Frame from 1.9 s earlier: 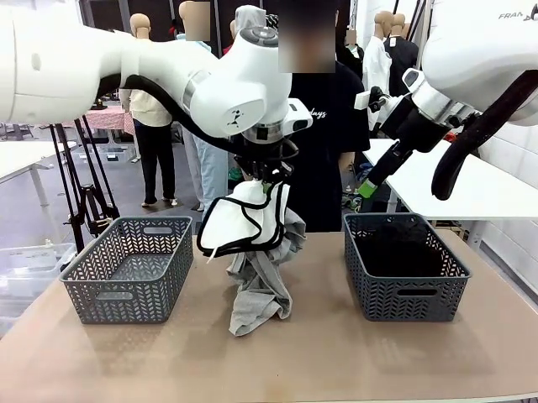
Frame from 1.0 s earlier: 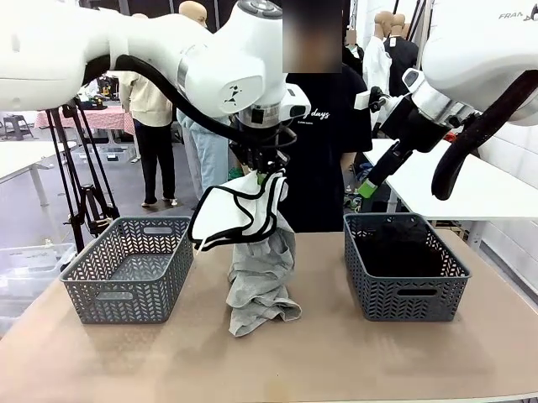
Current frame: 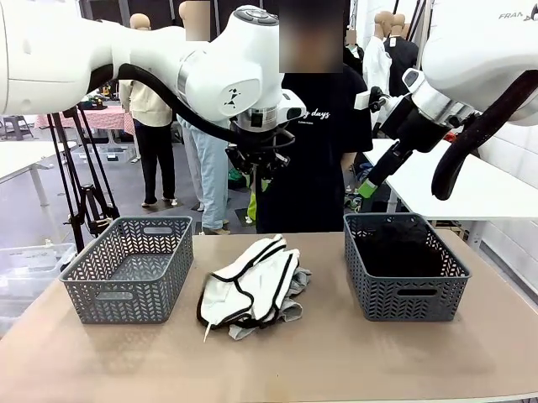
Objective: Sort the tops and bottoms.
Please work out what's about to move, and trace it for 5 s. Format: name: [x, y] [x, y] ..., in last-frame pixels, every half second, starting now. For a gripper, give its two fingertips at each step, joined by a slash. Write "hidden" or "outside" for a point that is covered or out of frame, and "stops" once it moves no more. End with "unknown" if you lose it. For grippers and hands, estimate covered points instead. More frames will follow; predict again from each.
white shorts with black trim: [249, 283] [249, 283] [249, 283] [249, 283] [249, 283] [249, 283] [249, 284] [249, 286] [251, 284] [263, 257] [263, 239]
robot's left gripper: [263, 188]/[252, 184] [257, 194]/[257, 194] [270, 236]/[260, 234] [275, 250]/[249, 247] [273, 259]/[244, 253] [271, 257]/[244, 249] [272, 260]/[248, 254] [263, 260]/[254, 258] [263, 247]/[261, 246] [269, 206]/[267, 206] [266, 164]/[263, 164]

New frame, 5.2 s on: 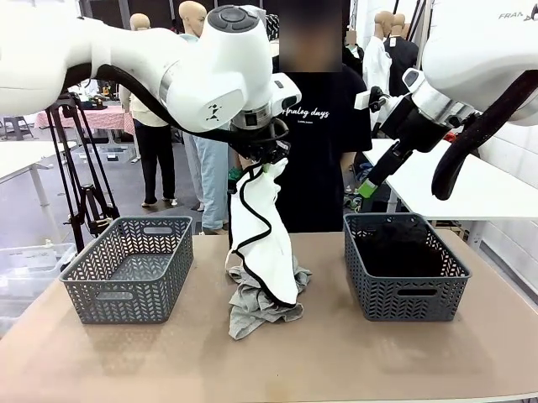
white shorts with black trim: [262, 233] [251, 199] [239, 167] [251, 166] [252, 166] [253, 166] [254, 166] [254, 166] [252, 166] [265, 171] [323, 178]
robot's left gripper: [265, 169]/[263, 169] [252, 120]/[249, 120] [261, 93]/[258, 92] [261, 95]/[258, 95] [261, 96]/[258, 95] [261, 96]/[258, 95] [261, 96]/[258, 95] [261, 96]/[258, 95] [261, 95]/[258, 95] [271, 103]/[269, 102] [344, 114]/[341, 114]
robot's right gripper: [379, 180]/[362, 194] [379, 180]/[362, 194] [379, 180]/[362, 194] [379, 180]/[362, 194] [379, 180]/[362, 194] [379, 180]/[362, 194] [379, 180]/[362, 194] [381, 179]/[363, 193] [456, 166]/[430, 180] [499, 178]/[467, 189] [498, 176]/[466, 187]

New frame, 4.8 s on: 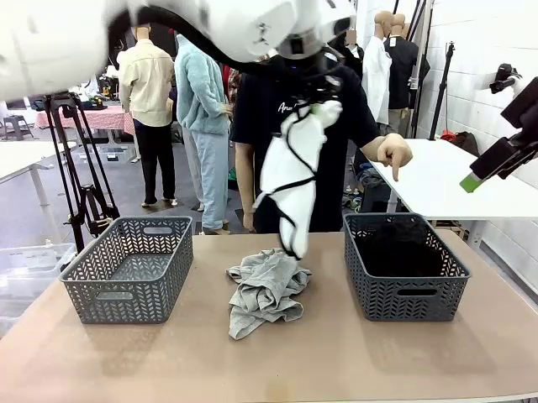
white shorts with black trim: [295, 176] [364, 181] [353, 181] [369, 184] [388, 212] [380, 235] [384, 239] [385, 239] [384, 235] stops
robot's left gripper: [317, 110]/[314, 110] [368, 115]/[365, 115] [369, 116]/[366, 116] [383, 124]/[380, 124] [411, 174]/[409, 174] [396, 222]/[394, 222] [406, 236]/[400, 236] [410, 226]/[386, 227] [417, 215]/[379, 217] stops

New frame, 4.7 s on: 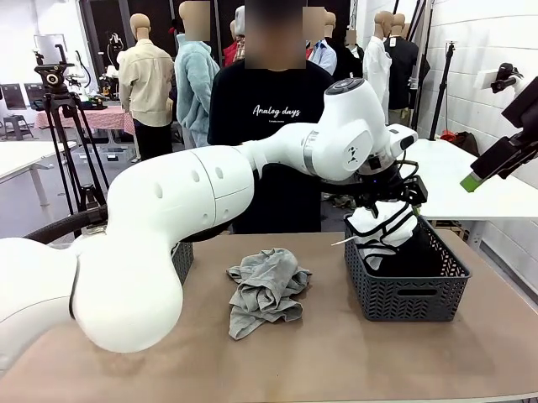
robot's left gripper: [419, 213]/[380, 215] [418, 213]/[380, 214] [378, 210]/[338, 205] [338, 207]/[292, 199] [338, 209]/[292, 202] [307, 207]/[262, 197] [242, 172]/[197, 167] [174, 221]/[121, 209] [147, 293]/[91, 279] [181, 280]/[134, 266] [186, 242]/[155, 226]

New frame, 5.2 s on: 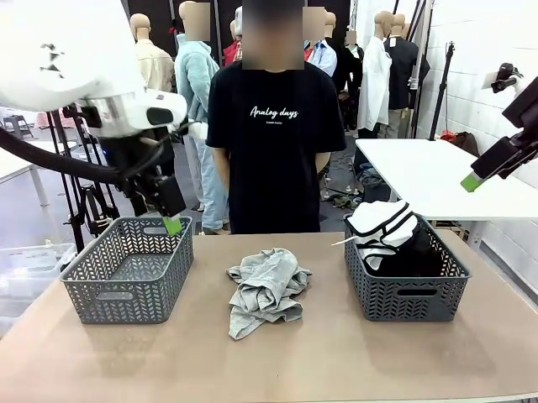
robot's left gripper: [174, 230]/[144, 213] [184, 198]/[157, 183] [181, 210]/[154, 195] [181, 208]/[154, 192] [177, 221]/[153, 204] [173, 225]/[150, 207] stops
robot's right gripper: [498, 176]/[466, 187] [498, 176]/[466, 187] [498, 176]/[466, 187] [477, 194]/[449, 204] [451, 208]/[430, 219] [450, 206]/[430, 217] [451, 205]/[430, 217] [451, 205]/[430, 217] [451, 205]/[430, 217] [451, 205]/[430, 217] [435, 200]/[413, 212]

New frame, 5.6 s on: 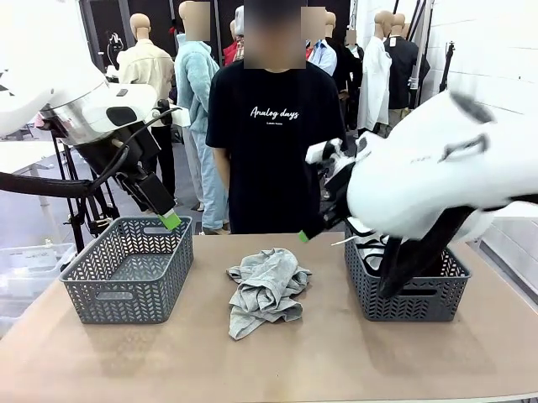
robot's right gripper: [330, 223]/[303, 238] [333, 215]/[305, 230] [321, 207]/[290, 218] [291, 226]/[262, 232] [293, 250]/[261, 255] [289, 250]/[257, 256] [287, 250]/[252, 254] [283, 260]/[248, 258] [284, 272]/[251, 273] [283, 284]/[257, 285] [275, 284]/[266, 285]

